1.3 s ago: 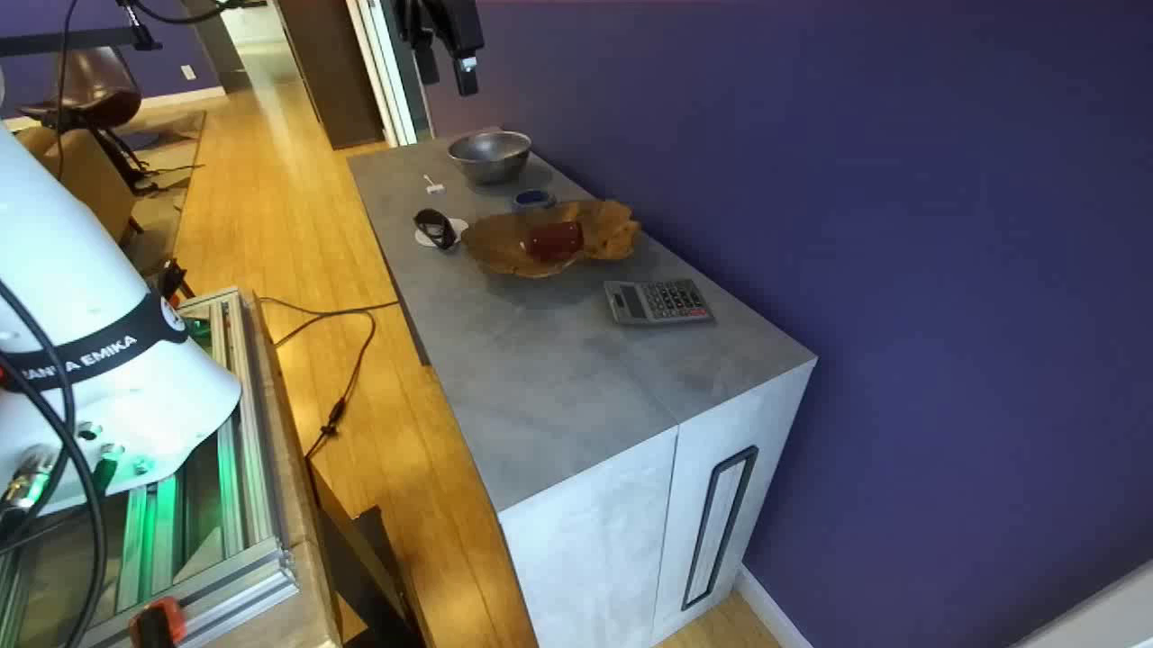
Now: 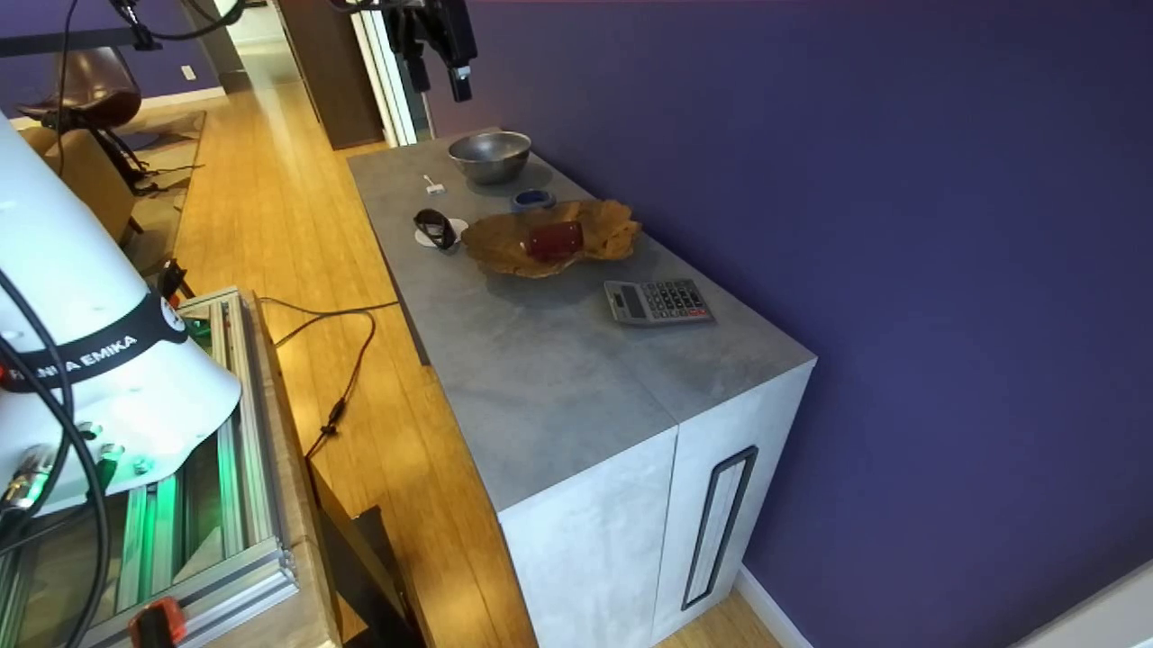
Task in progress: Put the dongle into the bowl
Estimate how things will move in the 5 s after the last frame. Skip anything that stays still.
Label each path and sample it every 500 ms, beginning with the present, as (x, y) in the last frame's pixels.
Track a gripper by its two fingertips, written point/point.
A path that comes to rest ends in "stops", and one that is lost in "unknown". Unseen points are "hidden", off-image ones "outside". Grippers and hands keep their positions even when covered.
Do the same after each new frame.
small white dongle: (432, 185) (432, 185) (432, 185) (432, 185) (432, 185) (432, 185) (432, 185) (432, 185) (432, 185) (424, 180) (401, 140)
gripper: (464, 100)/(427, 92) (433, 120)/(392, 115) (436, 120)/(391, 118) (394, 130)/(347, 131) (388, 134)/(342, 135) (399, 145)/(357, 151) (414, 161)/(379, 168) (433, 172)/(405, 179) (435, 180)/(424, 182) (431, 180)/(430, 181) (387, 138)/(385, 139)

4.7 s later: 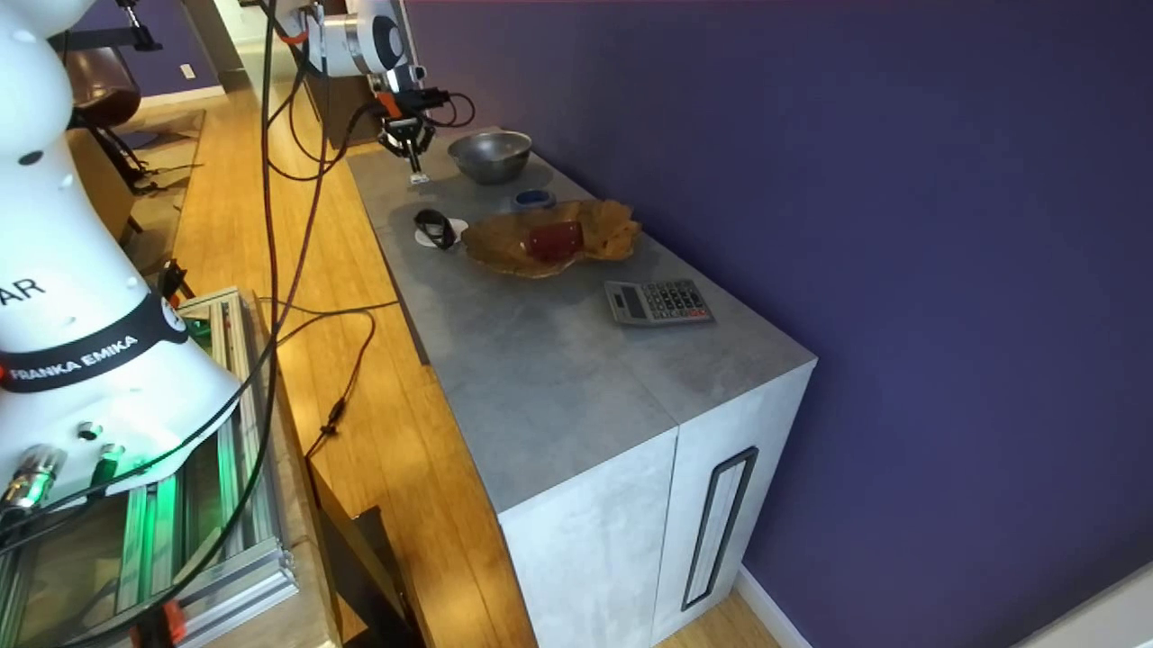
small white dongle: (416, 175) (394, 111) (451, 98) (474, 122) (487, 145) (485, 152) (488, 151) stops
gripper: (418, 170)/(416, 170) (393, 103)/(391, 103) (461, 87)/(460, 88) (482, 112)/(480, 113) (489, 137)/(488, 137) (490, 144)/(488, 144) (493, 145)/(491, 145) (491, 121)/(489, 121) (494, 119)/(485, 119) (498, 106)/(469, 108) (478, 99)/(439, 100)

